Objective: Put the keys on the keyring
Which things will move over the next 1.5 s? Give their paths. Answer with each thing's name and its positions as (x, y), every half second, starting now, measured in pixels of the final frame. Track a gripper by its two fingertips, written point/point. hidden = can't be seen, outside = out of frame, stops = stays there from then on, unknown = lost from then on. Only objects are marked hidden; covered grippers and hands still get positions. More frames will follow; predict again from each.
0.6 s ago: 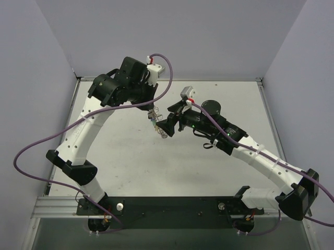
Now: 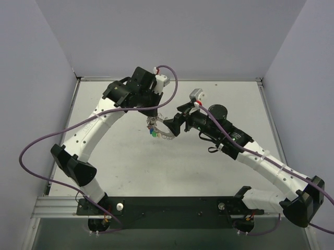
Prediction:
metal keyring disc with colored keys: (161, 128) (158, 137) (156, 145) (156, 150)
robot's left gripper: (156, 114)/(156, 114) (142, 130)/(142, 130) (160, 133)/(160, 133) (160, 124)/(173, 130)
robot's right gripper: (164, 121)/(176, 109) (176, 128)/(189, 118) (178, 139)/(192, 129) (183, 142)/(197, 132)

